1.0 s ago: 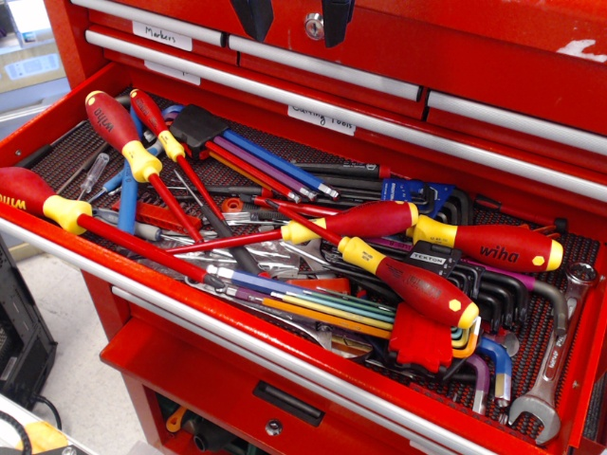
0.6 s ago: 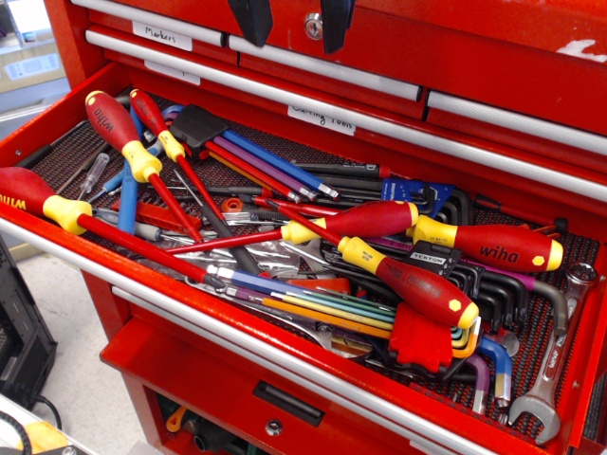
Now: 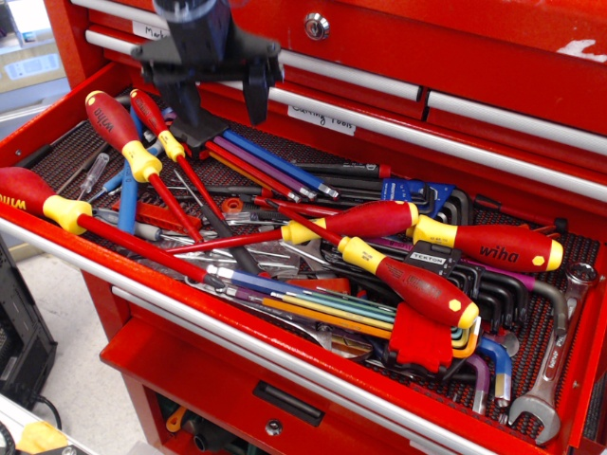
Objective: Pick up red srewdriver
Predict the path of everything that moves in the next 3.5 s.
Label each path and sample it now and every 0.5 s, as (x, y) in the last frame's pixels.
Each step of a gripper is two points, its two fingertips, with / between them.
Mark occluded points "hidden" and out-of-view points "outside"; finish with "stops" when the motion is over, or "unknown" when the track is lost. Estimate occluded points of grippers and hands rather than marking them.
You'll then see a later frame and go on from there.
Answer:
small red and yellow screwdriver: (170, 143) (170, 143) (170, 143) (170, 143) (175, 152) (169, 137) (164, 123) (159, 112)
medium red Wiha screwdriver: (135, 155) (135, 155) (135, 155) (132, 160) (117, 169) (112, 171) (107, 174) (103, 176)
long red and yellow screwdriver: (324, 227) (324, 227) (324, 227) (324, 227) (320, 227) (321, 234) (322, 241) (322, 246)
short-shaft red and yellow screwdriver: (392, 271) (392, 271) (392, 271) (392, 271) (392, 275) (388, 279) (384, 282) (381, 285)
black rod with red cap: (232, 243) (232, 243) (232, 243) (232, 243) (245, 241) (239, 236) (232, 232) (228, 228)
black robot gripper: (192, 125)/(258, 124) (175, 143)/(233, 135) (165, 158)/(222, 148) (160, 165)/(212, 155) (152, 173)/(203, 162) (149, 158)/(193, 149) (147, 143)/(184, 136) (145, 131)/(176, 126)

